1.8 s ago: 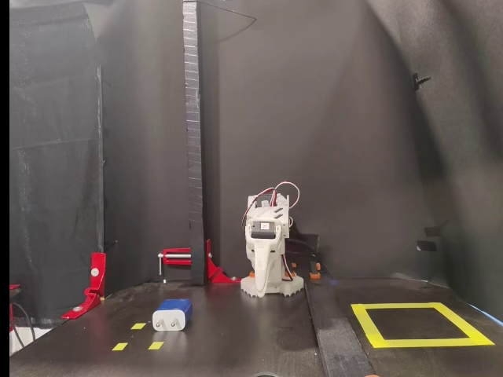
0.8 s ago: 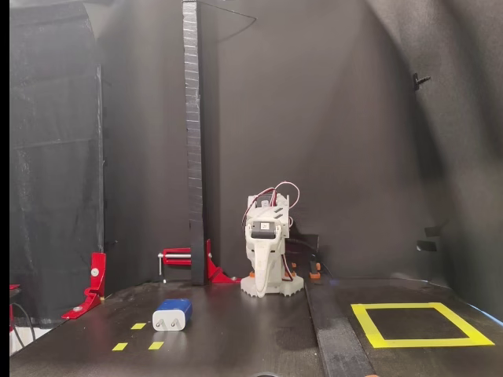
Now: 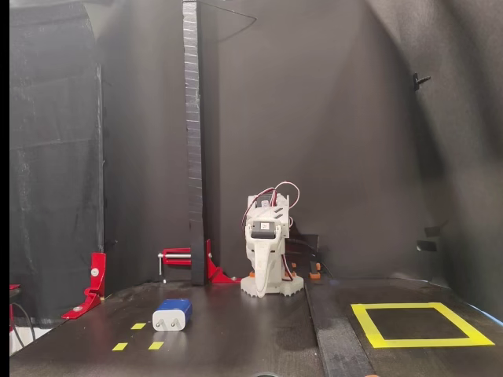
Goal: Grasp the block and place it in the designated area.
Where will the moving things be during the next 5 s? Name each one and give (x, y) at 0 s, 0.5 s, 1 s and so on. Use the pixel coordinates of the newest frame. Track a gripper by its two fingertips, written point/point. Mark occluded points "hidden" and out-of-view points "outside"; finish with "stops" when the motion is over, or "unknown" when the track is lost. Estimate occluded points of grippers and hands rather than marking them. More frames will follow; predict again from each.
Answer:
gripper: (262, 296)/(262, 296) (262, 296)/(262, 296) (262, 296)/(262, 296) (262, 296)/(262, 296) (267, 296)/(267, 296) (263, 255)/(263, 255) (261, 212)/(261, 212) (238, 216)/(238, 216) (180, 225)/(180, 225) (155, 222)/(155, 222) (154, 227)/(154, 227)

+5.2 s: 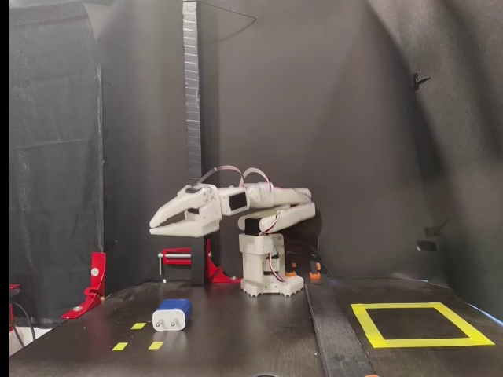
gripper: (152, 229)/(152, 229) (148, 244)/(148, 244) (157, 256)/(157, 256) (163, 262)/(163, 262) (169, 265)/(169, 265) (171, 264)/(171, 264) (165, 265)/(165, 265) (165, 269)/(165, 269) (169, 269)/(172, 269) (163, 266)/(216, 269) (155, 269)/(209, 272)

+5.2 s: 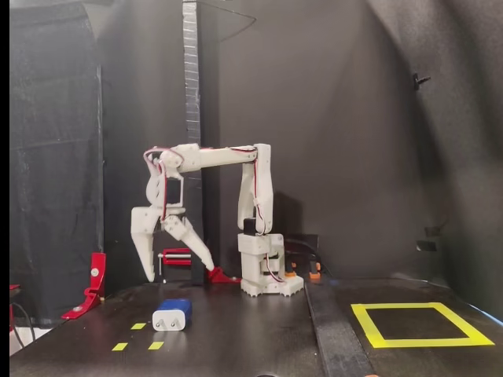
blue and white charger block: (172, 315) (172, 315) (172, 315) (171, 315) (169, 315) (169, 315) (168, 299) (171, 286) (173, 274) (176, 263) (217, 265)
gripper: (152, 278)/(206, 281) (151, 301)/(205, 299) (158, 317)/(212, 315) (155, 323)/(207, 321) (154, 327)/(184, 326) (154, 327)/(184, 326) (154, 309)/(184, 307) (153, 281)/(183, 280) (152, 268)/(182, 268) (157, 270)/(187, 270) (192, 277)/(225, 278)

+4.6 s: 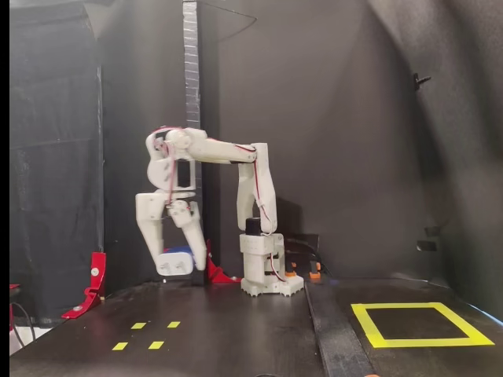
blue and white charger block: (177, 261) (227, 265) (290, 266) (356, 262) (385, 258) (394, 257) (406, 287) (408, 301) (408, 312) stops
gripper: (161, 271)/(192, 271) (203, 278)/(236, 279) (275, 280)/(310, 279) (341, 276)/(376, 274) (372, 267)/(404, 266) (375, 269)/(407, 267) (388, 297)/(420, 297) (388, 318)/(419, 320) (389, 324)/(421, 326) (387, 323)/(424, 326) (385, 320)/(436, 325)

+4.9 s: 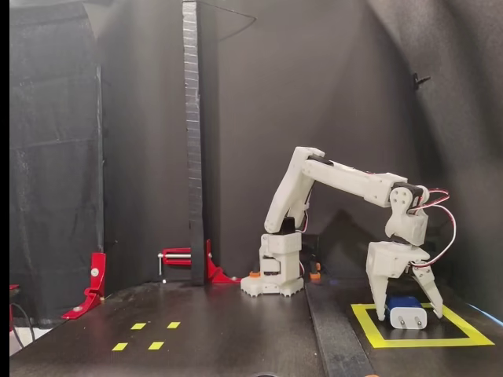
gripper: (385, 320)/(436, 325) (384, 316)/(436, 320) (381, 272)/(433, 270) (376, 257)/(429, 255) (377, 259)/(382, 259) (382, 259)/(382, 259) (385, 259)/(385, 259) (377, 263)/(377, 263) (311, 276)/(311, 276) (255, 280)/(255, 280) (250, 262)/(250, 262)

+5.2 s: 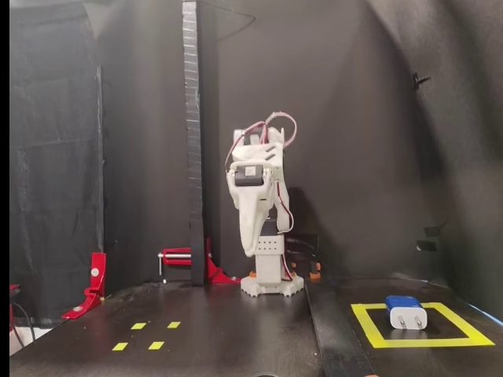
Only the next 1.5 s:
gripper: (249, 252)/(249, 252) (250, 238)/(250, 237) (256, 253)/(256, 253) (258, 277)/(258, 277)

